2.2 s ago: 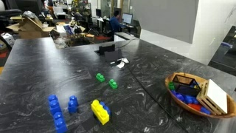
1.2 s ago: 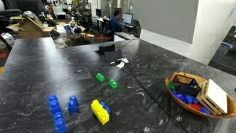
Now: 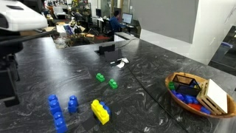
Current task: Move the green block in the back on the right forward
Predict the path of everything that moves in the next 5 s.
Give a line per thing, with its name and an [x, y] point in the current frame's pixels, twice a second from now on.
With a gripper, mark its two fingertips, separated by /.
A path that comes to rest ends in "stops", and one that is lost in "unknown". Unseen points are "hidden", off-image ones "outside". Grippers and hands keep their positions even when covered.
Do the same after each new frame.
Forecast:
gripper: [15, 104]/[15, 82] [62, 86]/[61, 70] [62, 86]/[61, 70] [69, 71]/[65, 58] [92, 67]/[86, 57] [99, 69]/[93, 61] [99, 68]/[93, 60] [101, 74]/[99, 65] [101, 79]/[105, 70] [104, 81]/[109, 73] [107, 85]/[112, 77]

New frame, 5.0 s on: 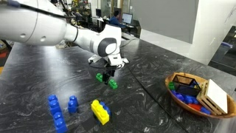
green toy block: [113, 84] [113, 84] [113, 84] [114, 84] [110, 81] [98, 76] [86, 70] [73, 73] [61, 80] [56, 84] [56, 88]
gripper: [107, 85]/[112, 77] [108, 86]/[114, 78] [107, 87]/[114, 81] [110, 87]/[114, 84] [112, 82]/[115, 80] [103, 69]/[105, 66] [87, 69]/[88, 66] [71, 75]/[69, 72] [61, 81]/[57, 78] [57, 86]/[52, 84] [62, 87]/[52, 84]

